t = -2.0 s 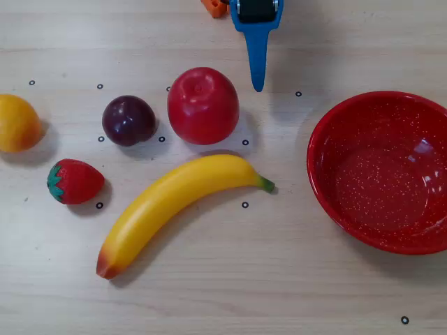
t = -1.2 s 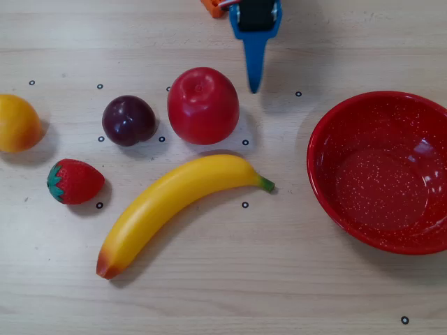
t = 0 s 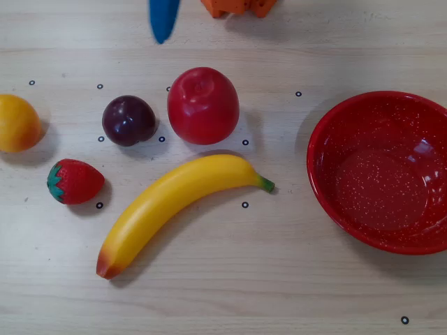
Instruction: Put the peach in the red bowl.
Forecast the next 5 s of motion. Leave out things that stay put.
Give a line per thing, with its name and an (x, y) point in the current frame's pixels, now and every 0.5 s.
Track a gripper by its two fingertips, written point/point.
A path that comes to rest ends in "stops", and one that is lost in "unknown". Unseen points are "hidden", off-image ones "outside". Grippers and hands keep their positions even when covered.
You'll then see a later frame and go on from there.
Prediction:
blue gripper: (161, 42)/(165, 36) (63, 52)/(107, 17) (13, 43)/(63, 23) (0, 71)/(28, 49) (0, 107)/(18, 72) (0, 134)/(29, 86) (0, 153)/(31, 104) (0, 156)/(28, 106) (0, 159)/(30, 107) stops

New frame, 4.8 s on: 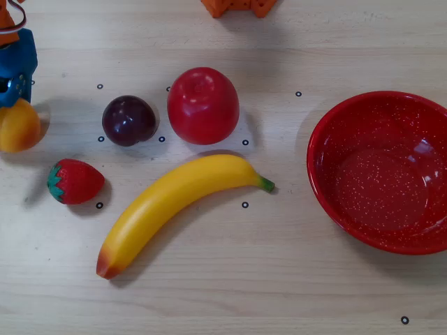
yellow-orange peach: (11, 123) (11, 123) (11, 122) (11, 121) (11, 119) (11, 119) (14, 114) (64, 74) (124, 25) (333, 8) (384, 72)
blue gripper: (0, 160)/(27, 107) (0, 160)/(27, 107) (0, 159)/(26, 107) (0, 156)/(25, 106) (0, 154)/(24, 105) (0, 155)/(24, 105) (0, 150)/(27, 101) (52, 110)/(77, 66) (118, 61)/(138, 24) (344, 33)/(326, 9) (403, 114)/(371, 71)

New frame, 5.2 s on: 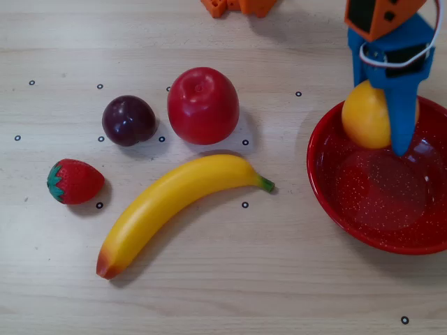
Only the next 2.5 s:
yellow-orange peach: (380, 112) (378, 155) (375, 198) (398, 186) (393, 195) (393, 196)
blue gripper: (400, 154)/(367, 108) (401, 146)/(372, 110) (402, 137)/(377, 111) (311, 52)/(307, 43) (236, 89)/(236, 83) (241, 96)/(241, 89)

